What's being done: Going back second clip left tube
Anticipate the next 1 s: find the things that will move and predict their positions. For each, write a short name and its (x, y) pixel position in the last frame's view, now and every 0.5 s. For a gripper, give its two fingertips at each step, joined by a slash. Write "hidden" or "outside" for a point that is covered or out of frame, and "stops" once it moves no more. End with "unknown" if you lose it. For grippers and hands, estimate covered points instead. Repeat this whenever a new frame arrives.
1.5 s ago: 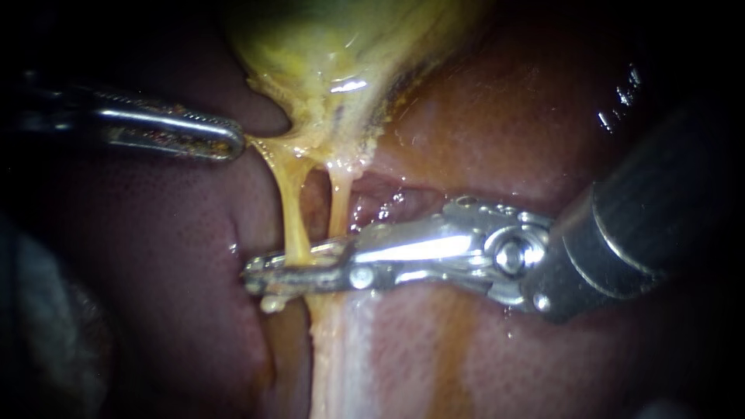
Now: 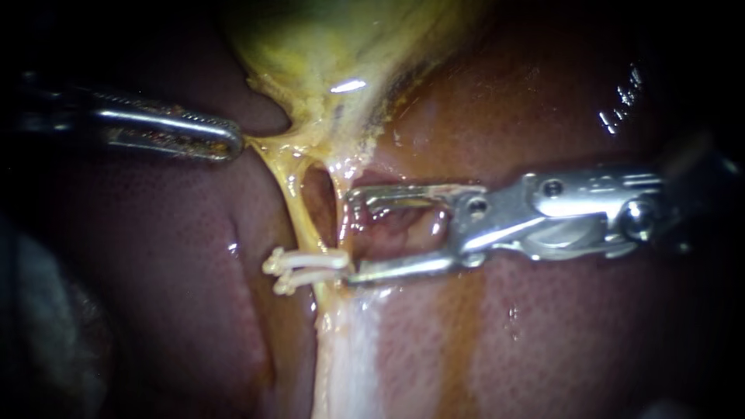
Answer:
white surgical clip: (307, 261) (307, 261) (316, 273)
white surgical clip: (312, 278) (312, 278) (321, 291)
left gripper: (240, 137)/(237, 151) (240, 137)/(237, 151) (265, 159)/(261, 173)
right gripper: (352, 197)/(348, 278) (412, 198)/(414, 283) (439, 200)/(442, 287)

